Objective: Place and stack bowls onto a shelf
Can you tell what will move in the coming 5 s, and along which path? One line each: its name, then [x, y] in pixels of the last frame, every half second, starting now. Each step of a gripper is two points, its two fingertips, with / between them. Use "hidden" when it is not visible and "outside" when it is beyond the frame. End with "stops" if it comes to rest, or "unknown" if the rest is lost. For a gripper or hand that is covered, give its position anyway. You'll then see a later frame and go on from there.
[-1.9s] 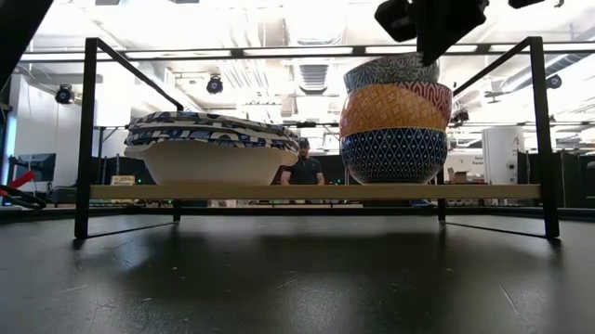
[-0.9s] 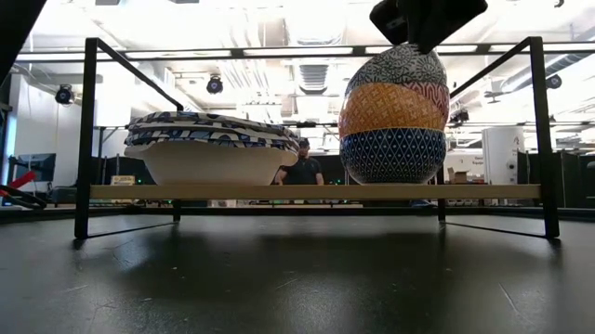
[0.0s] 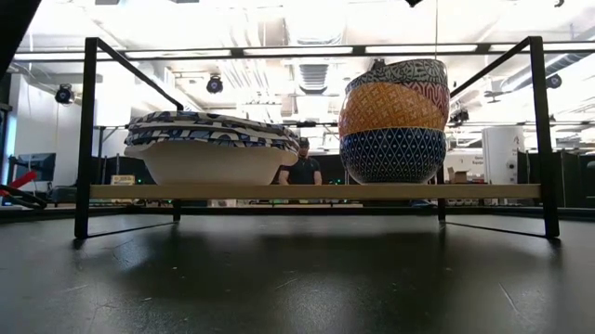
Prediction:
right gripper: [413, 7]/[410, 5] [446, 11]/[443, 9] [467, 12]/[463, 9] [469, 22]/[468, 17] [478, 36]/[481, 35] [474, 72]/[477, 72] [469, 92]/[473, 87] stops
left gripper: outside outside outside outside outside outside outside outside [108, 20]/[112, 13] [187, 55]/[193, 46] [197, 13]/[201, 11]

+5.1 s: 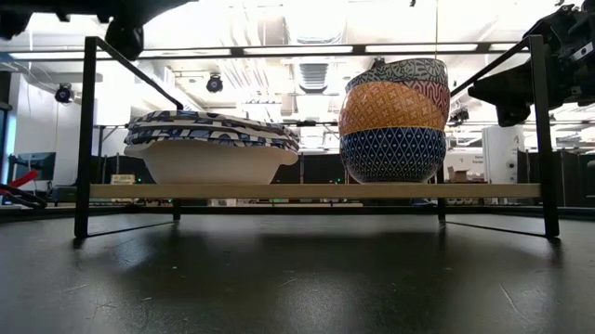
left gripper: [194, 0]/[198, 0] [181, 28]/[183, 27] [167, 57]/[167, 54] [153, 85]/[152, 81] [155, 88]/[153, 83] stops

